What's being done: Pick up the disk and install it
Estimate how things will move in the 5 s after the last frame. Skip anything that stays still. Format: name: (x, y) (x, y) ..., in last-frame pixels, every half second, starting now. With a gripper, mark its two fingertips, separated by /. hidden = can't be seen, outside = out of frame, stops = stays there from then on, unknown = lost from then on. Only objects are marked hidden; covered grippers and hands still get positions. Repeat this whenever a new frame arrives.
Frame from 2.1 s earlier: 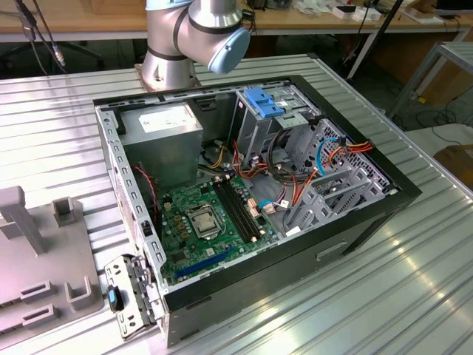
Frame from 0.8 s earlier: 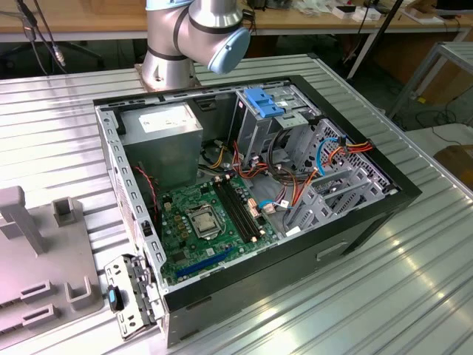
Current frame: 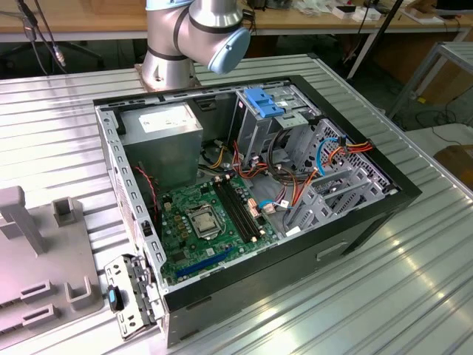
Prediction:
hard disk in blue caddy: hidden hidden hidden hidden hidden (3, 98) (5, 92) (9, 80) (14, 69) (20, 60) (26, 57)

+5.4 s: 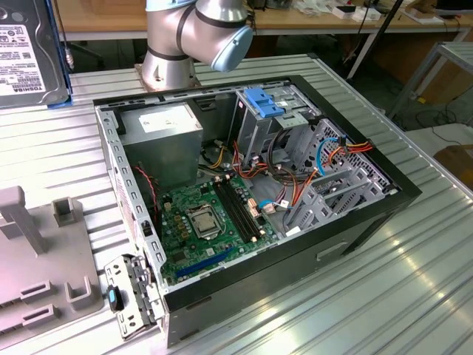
hard disk in blue caddy: (30, 55) (36, 53) (44, 52) (53, 50) (65, 48) (85, 46) (104, 45) (122, 44) (142, 43) (158, 43) (170, 44)
gripper: outside outside outside outside/(5, 1) outside/(28, 0) outside/(55, 0) outside/(82, 0) outside/(105, 1) outside/(129, 1) outside/(153, 2) outside/(165, 6)

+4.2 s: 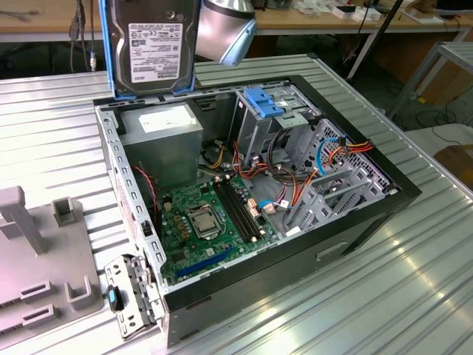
hard disk in blue caddy: (151, 43) (163, 44) (175, 44) (187, 45) (199, 46) (211, 47) (217, 47) (220, 47) (220, 47) (220, 48) (223, 51)
gripper: outside/(139, 2) outside/(159, 2) outside/(168, 10) (164, 5)/(173, 16) (177, 7)/(186, 18) (195, 9)/(204, 20) (203, 10)/(212, 21) (203, 10)/(213, 21) (203, 10)/(213, 21) (204, 11)/(214, 22) (206, 13)/(216, 25)

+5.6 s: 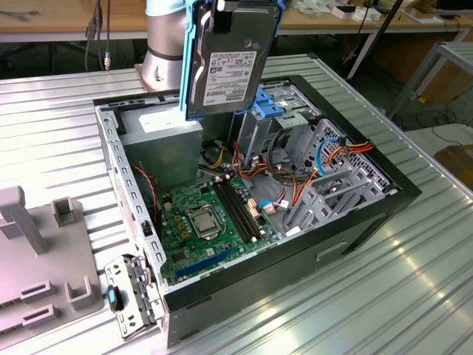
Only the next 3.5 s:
hard disk in blue caddy: (228, 57) (231, 59) (233, 61) (234, 63) (236, 65) (237, 66) stops
gripper: (213, 20)/(223, 32) (215, 23)/(225, 35) (216, 25)/(227, 37) (218, 27)/(228, 39) (219, 29)/(230, 42) (220, 31)/(231, 44) stops

